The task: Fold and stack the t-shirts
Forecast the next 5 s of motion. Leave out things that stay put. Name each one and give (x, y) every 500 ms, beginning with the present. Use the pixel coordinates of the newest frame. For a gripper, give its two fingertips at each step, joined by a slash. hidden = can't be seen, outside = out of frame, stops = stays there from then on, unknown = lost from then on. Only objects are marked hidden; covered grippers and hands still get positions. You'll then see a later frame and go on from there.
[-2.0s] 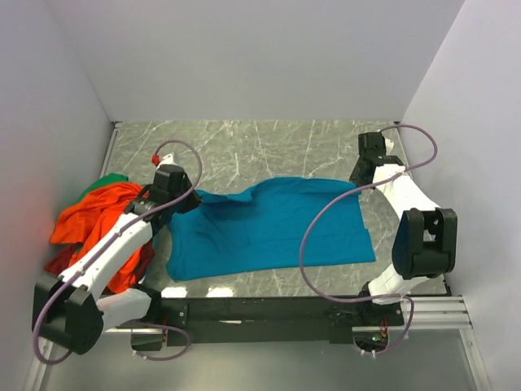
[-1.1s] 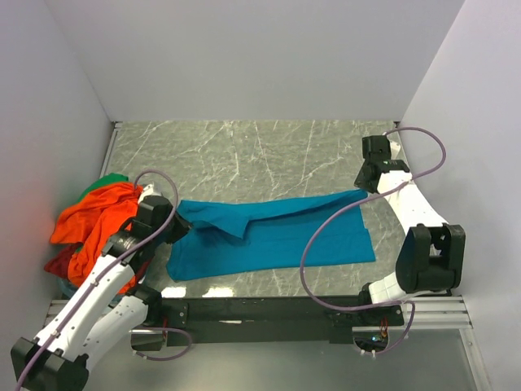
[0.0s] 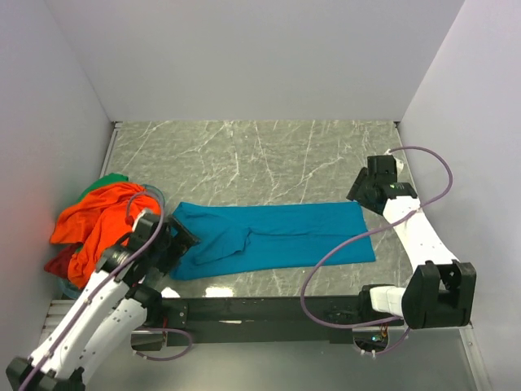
teal t-shirt: (268, 239) (268, 239) (273, 227) (278, 222) (281, 216) stops
robot's left gripper: (180, 261)/(199, 240) (200, 236)/(221, 219) (219, 208)/(240, 194) (255, 161)/(273, 148) (282, 154)/(296, 141) (269, 155)/(288, 145) (216, 198)/(237, 189) (221, 264)/(243, 254) (234, 287)/(253, 280) (242, 295)/(246, 293) (246, 296)/(246, 296)
robot's right gripper: (353, 198)/(371, 207) (314, 207)/(334, 213) (307, 220)/(328, 225) (280, 273)/(298, 271) (263, 287)/(280, 282) (262, 259)/(283, 254) (295, 227)/(321, 228) (301, 246)/(325, 248) (300, 264)/(323, 267) (303, 271)/(325, 276) (306, 289)/(324, 291)

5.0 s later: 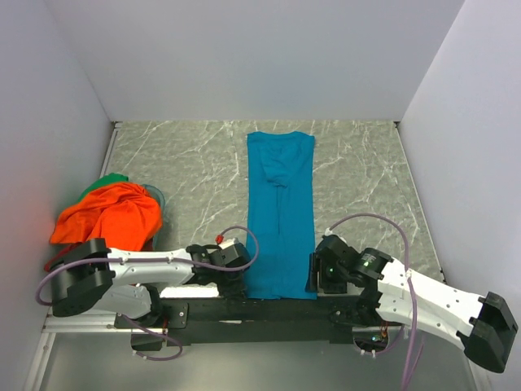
teal t-shirt: (281, 216) (281, 216) (279, 218) (279, 201) (280, 191) stops
robot's left gripper: (245, 296)/(245, 296) (245, 297)/(245, 297) (244, 299)/(244, 299) (247, 250)/(247, 250) (250, 210)/(250, 210) (253, 192)/(253, 192) (249, 193)/(249, 193) (247, 193)/(250, 192) (232, 196)/(256, 187) (226, 232)/(249, 223) (234, 238)/(256, 230)
robot's right gripper: (306, 290)/(323, 291) (310, 300)/(313, 300) (311, 299)/(311, 299) (305, 252)/(305, 252) (310, 210)/(310, 210) (311, 198)/(311, 198) (308, 196)/(308, 196) (305, 192)/(309, 193) (302, 191)/(324, 197) (305, 223)/(326, 231) (307, 228)/(319, 234)

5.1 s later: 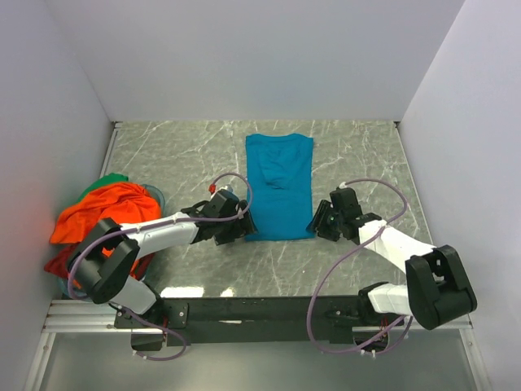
teal t-shirt: (280, 187) (280, 187) (280, 188) (280, 192) (280, 206) (278, 215) (278, 211) (279, 210) (279, 208) stops
robot's left gripper: (235, 239)/(257, 231) (239, 238)/(254, 232) (245, 239)/(252, 236) (249, 241)/(249, 241) (239, 238)/(239, 238) (232, 225)/(232, 225) (238, 200)/(238, 200) (244, 183)/(244, 183) (244, 178)/(244, 178) (251, 171)/(251, 171) (255, 171)/(259, 169)
robot's right gripper: (307, 228)/(318, 233) (310, 234)/(312, 235) (311, 235)/(311, 235) (311, 240)/(311, 240) (307, 254)/(307, 254) (307, 256)/(307, 256) (309, 233)/(309, 233) (313, 214)/(313, 214) (313, 209)/(313, 209) (313, 198)/(313, 198) (313, 189)/(317, 192)

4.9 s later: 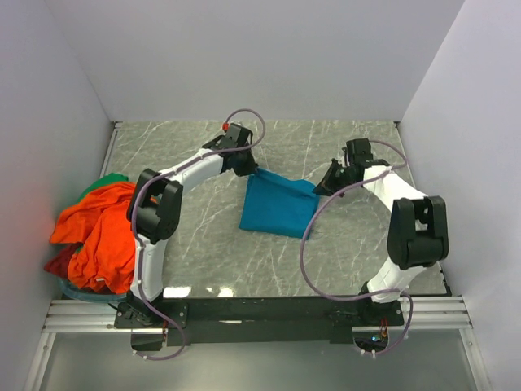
teal t-shirt: (280, 205) (280, 204) (280, 204) (280, 204) (280, 204) (280, 204) (280, 204) (285, 198) (299, 186) (331, 167) (360, 158)
robot's left gripper: (256, 171)/(256, 171) (244, 176)/(266, 167) (259, 199)/(281, 193) (257, 214)/(279, 207) (254, 217)/(276, 211) (219, 215)/(243, 207) (192, 236)/(216, 224) (188, 233)/(211, 220) (184, 224)/(208, 211) (181, 219)/(204, 205) (180, 214)/(202, 199)
robot's right gripper: (314, 192)/(314, 192) (312, 175)/(328, 187) (293, 185)/(310, 194) (290, 180)/(307, 188) (301, 171)/(322, 178) (307, 211)/(328, 221) (305, 211)/(317, 217) (311, 203)/(311, 203) (325, 174)/(325, 174) (357, 151)/(357, 151) (390, 149)/(390, 149)

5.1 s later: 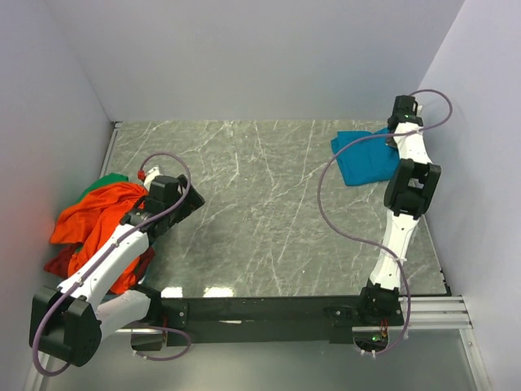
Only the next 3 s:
robot's left gripper: (180, 214)/(202, 198) (178, 215)/(200, 199) (177, 216)/(199, 200) (176, 216)/(198, 199) (173, 215)/(194, 198) (161, 223)/(182, 204) (158, 233)/(178, 213)
robot's right gripper: (396, 149)/(396, 149) (389, 147)/(389, 147) (386, 144)/(386, 144) (392, 151)/(392, 152) (394, 135)/(409, 148) (353, 148)/(375, 160) (343, 206)/(363, 218)

